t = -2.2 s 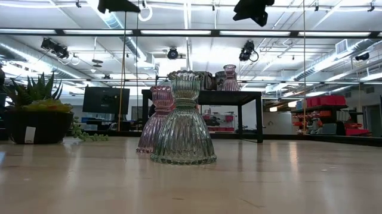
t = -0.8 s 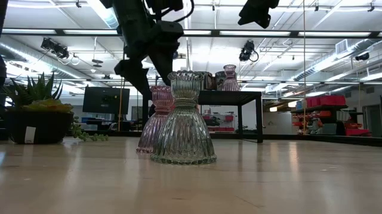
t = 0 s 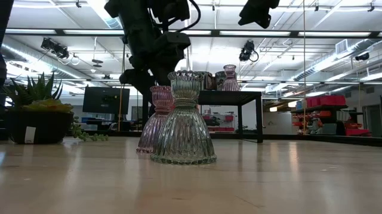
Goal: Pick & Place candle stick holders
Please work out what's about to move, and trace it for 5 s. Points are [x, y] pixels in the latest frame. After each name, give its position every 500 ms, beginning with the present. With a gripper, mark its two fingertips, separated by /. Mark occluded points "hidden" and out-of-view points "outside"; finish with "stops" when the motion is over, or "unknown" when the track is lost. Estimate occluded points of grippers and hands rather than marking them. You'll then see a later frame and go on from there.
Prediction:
dark ribbed jar with red tag: hidden hidden [164, 117] [161, 97] [164, 33] [168, 48] [171, 63] [175, 74] [176, 79] stops
pink glass candlestick holder: [162, 121] [139, 119] [115, 118] stops
green glass candlestick holder: [184, 119] [190, 118] [193, 118] stops
robot's left gripper: [160, 108]/[174, 101] [163, 107]/[168, 104] [158, 107]/[158, 107] [156, 86]/[156, 86] [155, 26]/[155, 26] [151, 45]/[151, 44] [162, 64]/[162, 64] [166, 66]/[166, 66] [167, 71]/[167, 71] [168, 75]/[169, 75] [170, 74]/[172, 73]
robot's right gripper: [240, 18]/[239, 24] [240, 18]/[240, 24] [240, 18]/[240, 24] [240, 18]/[240, 24] [240, 18]/[240, 24] [240, 18]/[239, 24] [239, 18]/[239, 23] [239, 17]/[239, 23] [239, 17]/[238, 23] [239, 18]/[238, 23] [237, 34]/[237, 40]

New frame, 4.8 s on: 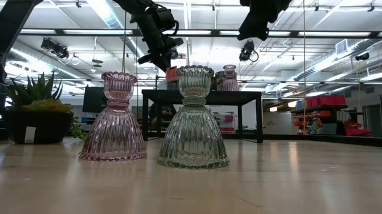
pink glass candlestick holder: [115, 118] [115, 118] [115, 118] [115, 118] [115, 118] [115, 118] [115, 118] [115, 118] [116, 116] [127, 90] [148, 51]
robot's left gripper: [170, 74]/[172, 74] [172, 71]/[176, 70] [176, 34]/[178, 32] [158, 9]/[158, 5] [110, 52]/[105, 47] [80, 76]/[69, 70] [95, 97]/[70, 83] [116, 108]/[98, 94] [146, 112]/[135, 99] [148, 102]/[142, 95] [167, 33]/[164, 23]
robot's right gripper: [239, 33]/[238, 39] [236, 30]/[236, 35] [234, 27]/[234, 32] outside outside outside stops

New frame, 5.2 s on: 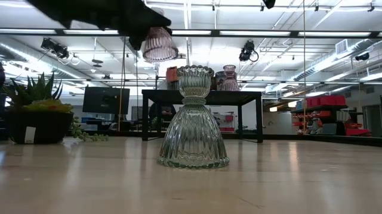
pink glass candlestick holder: [158, 36] [182, 42] [198, 63] [201, 69] [203, 71] [204, 70] [204, 71] [204, 72] [204, 72] [204, 74] [204, 77]
robot's left gripper: [173, 30]/[172, 23] [194, 39]/[195, 35] [208, 62]/[210, 60] [210, 68]/[212, 66] [213, 68]/[216, 66] [214, 68]/[217, 66] [212, 67]/[217, 65] [213, 64]/[218, 62] [210, 64]/[216, 63] stops
robot's right gripper: outside outside outside/[235, 5] stops

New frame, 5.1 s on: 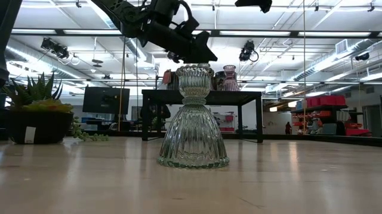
green glass candlestick holder: [193, 118] [193, 118] [193, 118] [193, 118] [193, 118] [193, 118] [191, 95] [188, 66] [186, 37] [171, 51] [173, 62]
robot's left gripper: [209, 60]/[218, 57] [224, 48]/[230, 41] [178, 45]/[173, 28] [148, 49]/[139, 23] [162, 93]/[159, 74] [189, 106]/[192, 90] [212, 95]/[217, 77] [216, 96]/[220, 86] [199, 27]/[201, 15] [179, 40]/[183, 36] [180, 53]/[182, 50]

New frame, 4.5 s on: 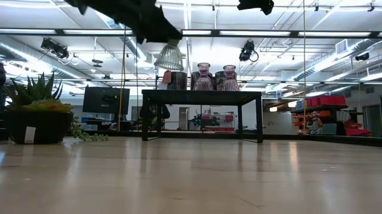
green glass candlestick holder: [171, 51] [173, 62] [174, 67] [176, 72] [177, 77] stops
robot's left gripper: [179, 40]/[183, 36] [180, 53]/[182, 50] [184, 69]/[187, 66] [181, 71]/[185, 68] [179, 70]/[185, 66] [172, 47]/[177, 41] [138, 33]/[128, 20] [115, 62]/[112, 52] [107, 81]/[102, 74] [105, 74]/[97, 63] [101, 42]/[92, 26]
robot's right gripper: [239, 3]/[238, 8] [238, 1]/[237, 7] [238, 2]/[238, 7] [237, 9]/[236, 14] [235, 10]/[234, 15] [232, 7]/[232, 12] [240, 39]/[239, 44] [271, 53]/[269, 59] [271, 59]/[269, 64] [274, 54]/[272, 59] [304, 7]/[300, 15]

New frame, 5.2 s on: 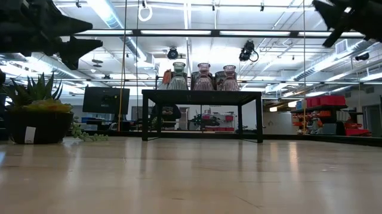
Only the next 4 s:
robot's left gripper: [102, 43]/[92, 27] [102, 43]/[92, 27] [102, 43]/[92, 27] [102, 43]/[93, 27] [95, 48]/[78, 33] stops
robot's right gripper: outside/[313, 1] outside [316, 32]/[307, 37] [299, 53]/[295, 57] stops

